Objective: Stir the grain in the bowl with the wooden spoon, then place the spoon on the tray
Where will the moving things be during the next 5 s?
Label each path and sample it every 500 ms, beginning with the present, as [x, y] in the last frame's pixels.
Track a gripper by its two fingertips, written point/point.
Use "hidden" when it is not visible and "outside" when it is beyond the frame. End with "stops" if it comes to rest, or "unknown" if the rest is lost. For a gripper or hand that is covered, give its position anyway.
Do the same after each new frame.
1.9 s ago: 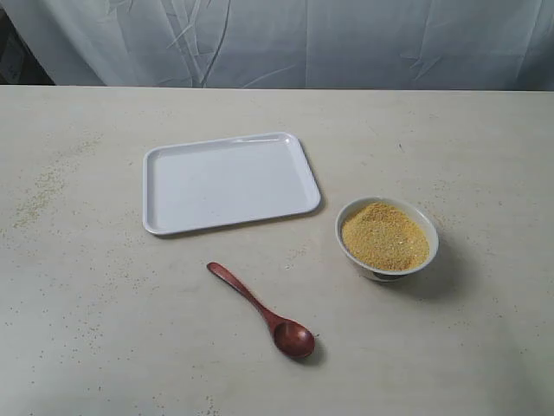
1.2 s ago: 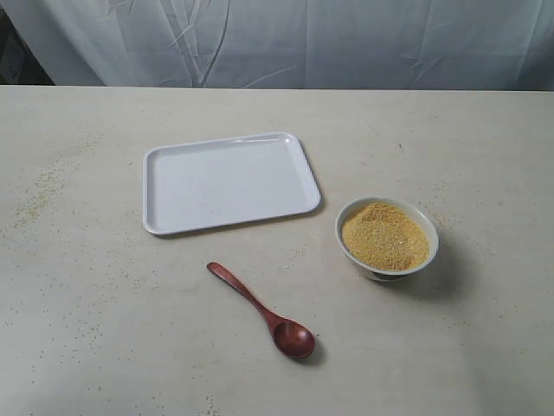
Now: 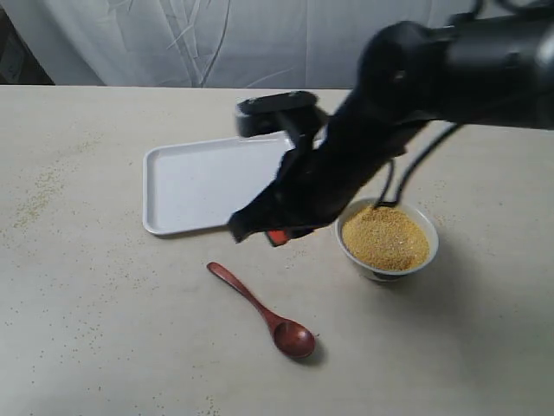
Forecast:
dark red wooden spoon: [267, 314] [267, 314] [274, 261] [403, 224] [397, 221] stops
robot's right gripper: [274, 237]/[274, 237] [225, 295]/[243, 276] [239, 234]/[249, 228] [398, 181]/[410, 182] [399, 177]/[411, 179] [395, 186]/[407, 188] [390, 185]/[410, 189] [424, 147]/[424, 147] [498, 68]/[498, 68] [499, 165]/[499, 165] outside

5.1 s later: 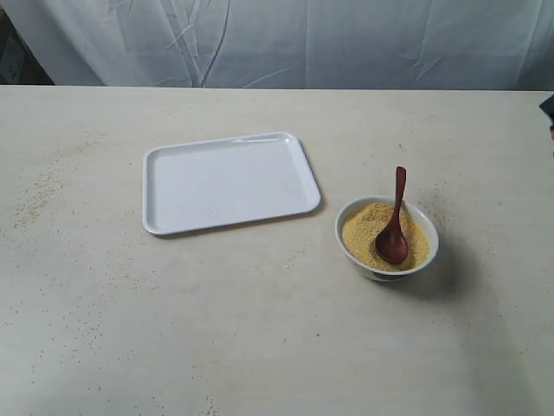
dark red wooden spoon: [394, 222] [396, 215] [397, 208] [399, 201] [386, 201] [373, 201] [362, 200] [358, 197] [367, 211] [388, 188] [392, 185]
robot's right gripper: outside [432, 151]/[443, 173] [390, 165]/[399, 190] [394, 140]/[395, 145] [394, 45]/[397, 45] [317, 129]/[321, 126] [307, 129]/[311, 127] [305, 117]/[309, 115] [305, 160]/[309, 158] [327, 114]/[332, 111] [314, 127]/[318, 125]

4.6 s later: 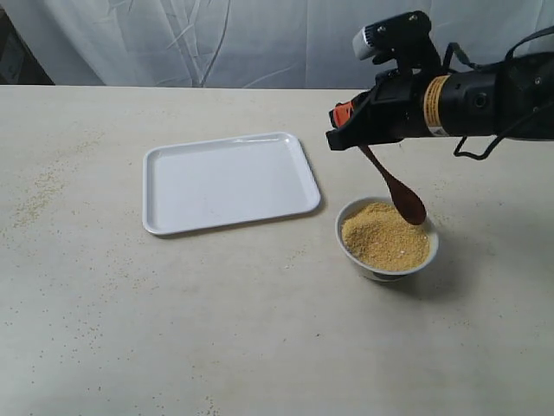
dark red wooden spoon: [393, 181] [392, 185] [391, 190] [381, 192] [357, 191] [360, 195] [380, 198] [332, 180] [244, 161] [250, 181] [254, 190]
robot's right gripper: [331, 120]/[336, 117] [324, 116]/[329, 113] [314, 127]/[319, 125] [322, 153]/[326, 150] [319, 106]/[324, 104] [299, 149]/[303, 147] [324, 116]/[330, 113] [279, 22]/[285, 23] [212, 101]/[215, 103] [216, 122]/[243, 132] [229, 107]/[259, 112]

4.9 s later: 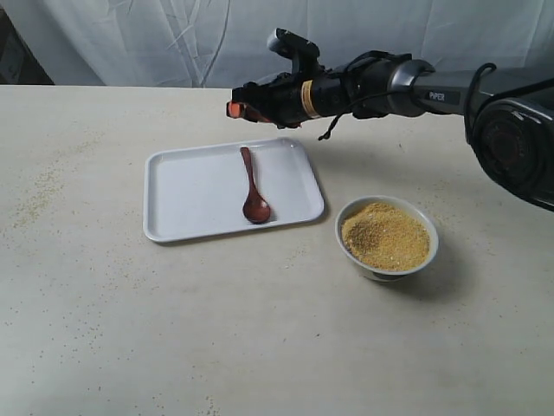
robot's right gripper: [226, 112]/[256, 117] [214, 70]/[214, 70] [390, 4]/[390, 4] [475, 193]/[475, 193] [539, 165]/[539, 165] outside outside outside outside outside outside

